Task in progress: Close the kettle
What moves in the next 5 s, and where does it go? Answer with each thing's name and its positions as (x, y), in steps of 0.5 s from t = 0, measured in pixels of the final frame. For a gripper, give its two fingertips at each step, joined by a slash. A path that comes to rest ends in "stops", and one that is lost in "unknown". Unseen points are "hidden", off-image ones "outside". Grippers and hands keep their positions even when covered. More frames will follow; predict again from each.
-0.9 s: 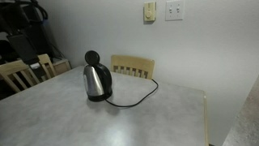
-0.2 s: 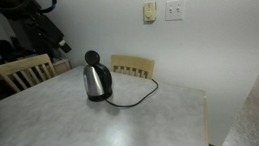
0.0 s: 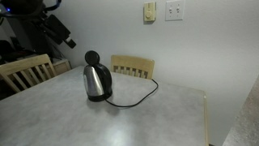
stainless steel electric kettle: (98, 79) (98, 79) (98, 79) (98, 79) (98, 79) (98, 80) (98, 80) (98, 80) (98, 81) (98, 82) (103, 83)
gripper: (74, 45)/(61, 43) (74, 45)/(67, 44) (84, 37)/(84, 37) (95, 48)/(95, 48) (93, 50)/(93, 50) (92, 54)/(92, 54) (89, 56)/(89, 56) (92, 57)/(91, 57) (91, 64)/(90, 64) (89, 64)/(89, 64) (95, 65)/(95, 65)

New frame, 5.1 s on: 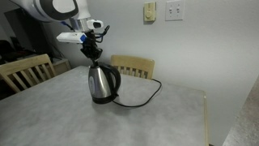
gripper: (96, 65)/(96, 65) (97, 65)/(97, 65) (97, 66)/(97, 66) (97, 66)/(97, 66) (97, 66)/(97, 66) (95, 66)/(95, 66) (95, 66)/(95, 66) (95, 66)/(95, 66) (94, 66)/(94, 66) (89, 59)/(89, 59) (83, 55)/(83, 55)

